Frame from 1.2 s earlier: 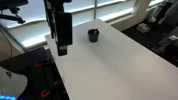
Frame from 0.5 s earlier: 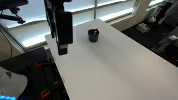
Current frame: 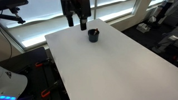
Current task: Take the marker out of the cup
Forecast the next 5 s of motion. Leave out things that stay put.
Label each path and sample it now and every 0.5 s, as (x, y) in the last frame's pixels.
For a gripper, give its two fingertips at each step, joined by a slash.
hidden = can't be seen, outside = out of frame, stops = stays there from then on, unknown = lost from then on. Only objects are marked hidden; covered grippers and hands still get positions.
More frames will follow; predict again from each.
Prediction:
black robot gripper: (71, 26)/(83, 30) (80, 24)/(93, 26) (84, 24)/(95, 26) (87, 23)/(97, 26) (90, 23)/(99, 25) (93, 22)/(102, 24) (93, 27)/(101, 29) (92, 29)/(97, 30) (92, 30)/(97, 31) (93, 30)/(97, 31) (94, 30)/(97, 30)

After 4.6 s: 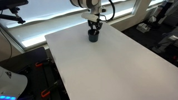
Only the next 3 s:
red and white marker: (95, 34) (95, 33) (95, 32) (95, 31) (97, 29) (99, 37) (100, 46)
black robot gripper: (93, 30)/(97, 31) (95, 30)/(97, 30) (96, 28)/(97, 29) (96, 27)/(98, 27) (99, 25)/(102, 26) (101, 34)/(103, 36) (102, 42)/(105, 45)

